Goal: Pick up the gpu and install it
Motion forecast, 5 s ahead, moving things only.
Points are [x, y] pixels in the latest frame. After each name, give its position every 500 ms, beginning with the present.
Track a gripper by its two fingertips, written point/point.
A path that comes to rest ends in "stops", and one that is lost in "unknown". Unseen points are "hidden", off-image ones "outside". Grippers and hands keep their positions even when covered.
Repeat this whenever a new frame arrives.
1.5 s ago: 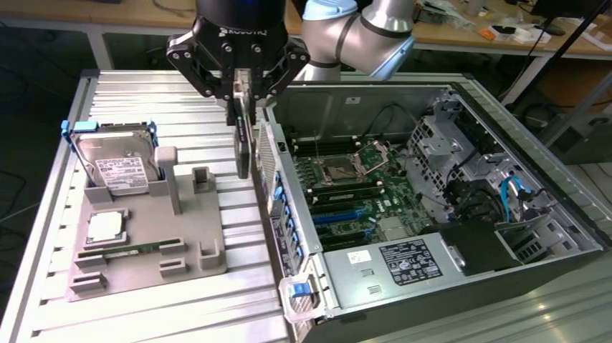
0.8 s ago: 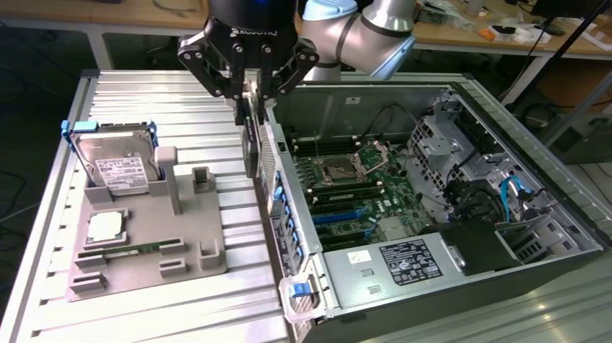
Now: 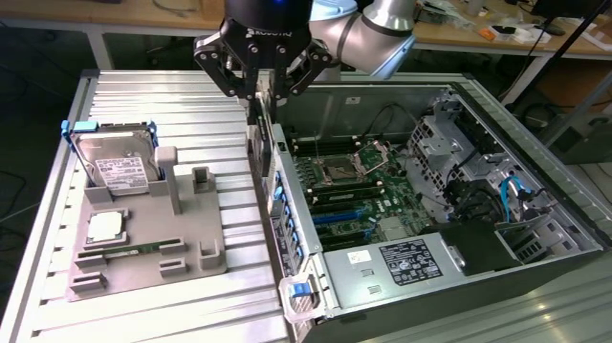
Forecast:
graphics card: [263, 125] [267, 125] [272, 125] [276, 125] [280, 125] [287, 125] [295, 124] [303, 124] [309, 124] [316, 124] [320, 123]
gripper: [268, 118]/[254, 119] [273, 118]/[259, 118] [277, 118]/[263, 118] [281, 118]/[267, 118] [285, 118]/[272, 118] [292, 117]/[279, 118] [300, 117]/[286, 117] [307, 117]/[294, 117] [313, 116]/[300, 117] [319, 116]/[306, 117] [324, 116]/[311, 117]

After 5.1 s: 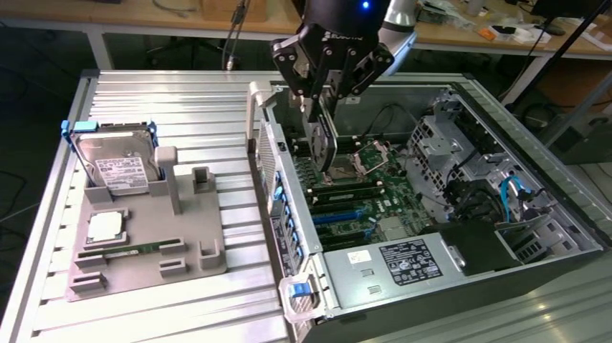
graphics card: [321, 123] [322, 123] [323, 123] [324, 123] [327, 123] [329, 123] [332, 123] [334, 122] [336, 122] stops
gripper: [325, 116]/[312, 117] [325, 116]/[312, 117] [326, 116]/[313, 117] [327, 116]/[315, 117] [330, 116]/[318, 117] [333, 116]/[321, 117] [336, 116]/[323, 116] [338, 116]/[325, 116] [339, 116]/[327, 116] stops

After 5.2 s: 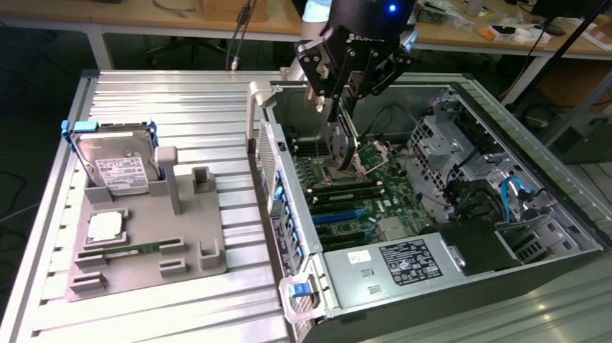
graphics card: [339, 122] [340, 122] [342, 122] [343, 122] [345, 121] [349, 121] [351, 121] [352, 121] [354, 120] [357, 120] [360, 120]
gripper: [343, 116]/[330, 116] [344, 116]/[331, 116] [345, 116]/[333, 116] [346, 116]/[334, 116] [349, 116]/[337, 116] [352, 116]/[340, 116] [354, 115]/[342, 116] [355, 115]/[343, 116] [357, 115]/[346, 116] [360, 115]/[349, 116] [363, 115]/[352, 116]

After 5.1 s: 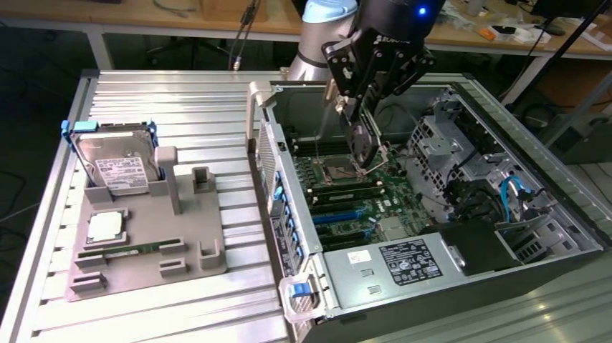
graphics card: [361, 120] [362, 120] [364, 120] [366, 120] [368, 119] [369, 119] [372, 119] [376, 118] [381, 117] [385, 116] [389, 116]
gripper: [364, 115]/[352, 116] [366, 115]/[354, 115] [368, 115]/[356, 115] [369, 115]/[358, 115] [371, 115]/[360, 115] [374, 115]/[362, 115] [377, 115]/[365, 115] [381, 114]/[370, 115] [387, 114]/[375, 115] [393, 114]/[382, 114] [398, 114]/[387, 114]

